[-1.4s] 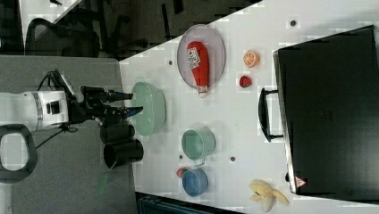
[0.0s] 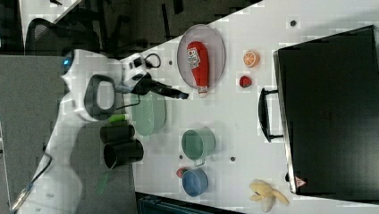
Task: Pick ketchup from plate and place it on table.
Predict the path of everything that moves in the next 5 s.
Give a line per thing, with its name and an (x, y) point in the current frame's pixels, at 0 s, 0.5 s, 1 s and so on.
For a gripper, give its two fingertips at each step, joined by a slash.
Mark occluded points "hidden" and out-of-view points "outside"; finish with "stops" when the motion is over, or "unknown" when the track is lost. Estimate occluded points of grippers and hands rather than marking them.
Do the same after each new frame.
red plush ketchup bottle: (199, 67) (199, 67) (199, 67) (199, 67) (195, 66) (185, 62) (174, 58) (163, 69) (168, 87) (204, 113) (227, 129)
black robot gripper: (180, 94)/(188, 96) (187, 82)/(194, 85) (194, 70)/(201, 73) (201, 66)/(208, 69) (202, 66)/(209, 68) (191, 63)/(199, 65) (180, 59)/(188, 61) (170, 72)/(179, 73) (175, 93)/(184, 93) (209, 120)/(216, 121) (213, 130)/(222, 135)

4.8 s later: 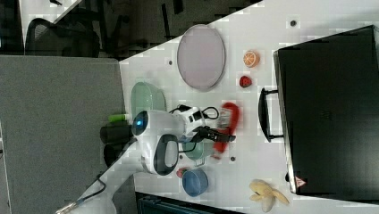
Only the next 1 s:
red plush ketchup bottle: (226, 128) (230, 130) (234, 132)
black robot gripper: (229, 137)/(236, 138) (190, 121)/(201, 130) (150, 105)/(166, 122)

